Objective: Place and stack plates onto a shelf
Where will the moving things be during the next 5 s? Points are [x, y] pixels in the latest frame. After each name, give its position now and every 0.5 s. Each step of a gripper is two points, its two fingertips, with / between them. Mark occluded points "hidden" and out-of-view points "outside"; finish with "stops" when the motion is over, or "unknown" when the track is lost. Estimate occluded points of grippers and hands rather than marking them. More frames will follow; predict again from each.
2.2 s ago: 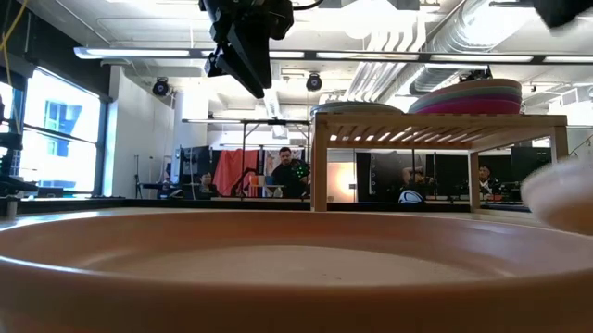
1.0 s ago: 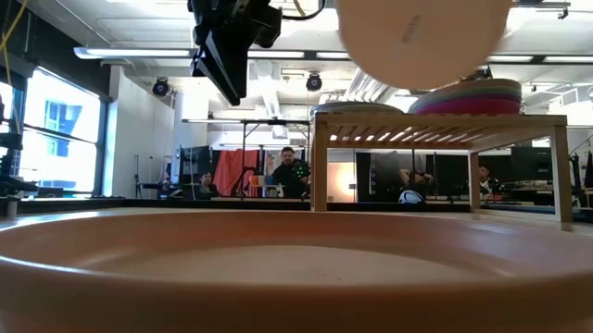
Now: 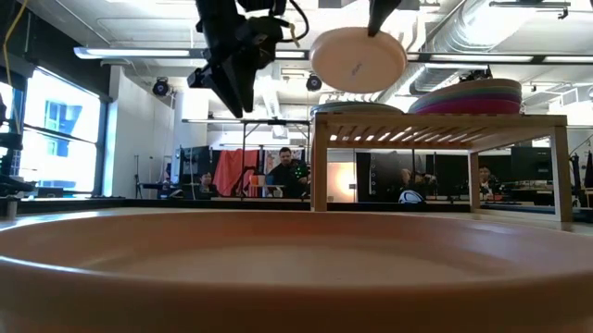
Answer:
light peach plate: [358, 60] [358, 83] [358, 97] [359, 101] [360, 104] [360, 105] stops
robot's left gripper: [240, 117]/[248, 113] [240, 120]/[248, 116] [239, 120]/[248, 117] [240, 120]/[249, 116] [240, 120]/[250, 116] [240, 120]/[250, 116] [240, 120]/[250, 116] [240, 120]/[250, 116] [241, 120]/[251, 116] [242, 118]/[251, 113] [235, 103]/[245, 95]
robot's right gripper: [372, 37]/[372, 37] [374, 77]/[374, 77] [372, 95]/[372, 95] [373, 98]/[372, 98] [375, 92]/[373, 91] [363, 91]/[362, 93] [363, 95]/[363, 98] [360, 102]/[361, 105] [357, 110]/[358, 112] [363, 91]/[364, 94] [361, 32]/[364, 39]

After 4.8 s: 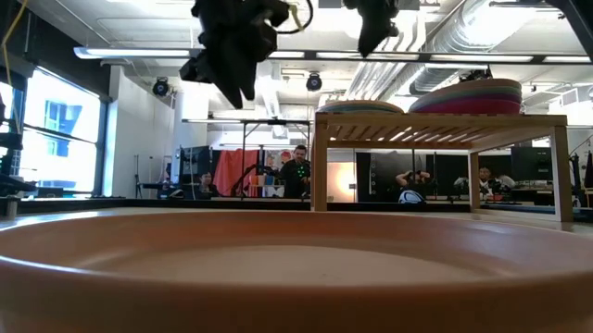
terracotta orange plate: [293, 273] [293, 273] [293, 273] [293, 273] [296, 272] [265, 215] [237, 110] [272, 76] [293, 70] [311, 42] [318, 34]
robot's left gripper: [240, 109]/[250, 103] [232, 108]/[242, 99] [222, 153]/[234, 145] [215, 212]/[228, 208] [216, 247]/[226, 247] [219, 213]/[219, 213] [201, 101]/[202, 101] [225, 75]/[225, 75] [247, 73]/[248, 73] [267, 46]/[267, 46] [279, 38]/[279, 38]
robot's right gripper: [361, 53]/[364, 58] [359, 9]/[362, 20] outside outside outside outside outside outside [355, 1]/[362, 8] [354, 4]/[361, 12] [356, 8]/[361, 13]

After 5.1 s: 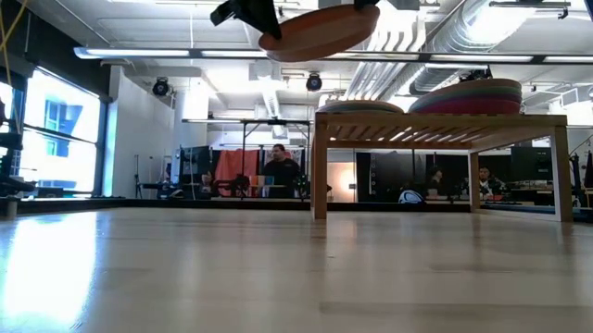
terracotta orange plate: [319, 33] [317, 35] [321, 35] [327, 39] [340, 57] [350, 70] [355, 93] [357, 102] [358, 104] stops
robot's left gripper: [279, 38]/[279, 38] [277, 39]/[277, 39] [281, 37]/[287, 32] [279, 30]/[285, 25] [265, 14]/[270, 8] [259, 20]/[265, 15] [259, 20]/[265, 16] [259, 20]/[265, 16] [257, 23]/[262, 18] [253, 22]/[258, 17] [194, 2]/outside
robot's right gripper: [358, 11]/[360, 14] [357, 17]/[357, 17] [355, 16]/[355, 16] [357, 24]/[357, 24] [364, 46]/[364, 46] [373, 66]/[373, 66] [378, 97]/[378, 97] [378, 107]/[378, 107] [377, 108]/[380, 111] [371, 96]/[377, 102] [358, 50]/[362, 58]

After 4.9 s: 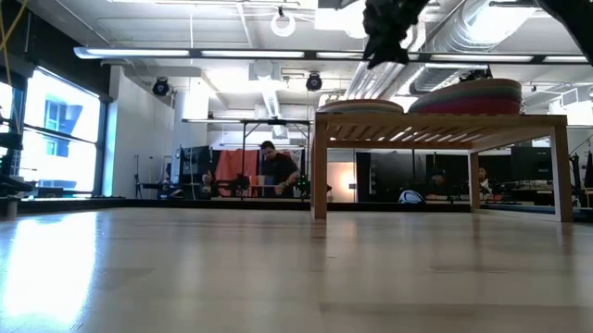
robot's left gripper: outside [159, 14]/[161, 5] [135, 13]/[133, 3] [127, 21]/[121, 10] [130, 47]/[122, 37] [128, 52]/[117, 43] stops
robot's right gripper: [365, 60]/[369, 68] [327, 15]/[330, 26] outside outside outside outside outside outside [453, 41]/[446, 55] [480, 45]/[469, 58] [490, 58]/[477, 71]

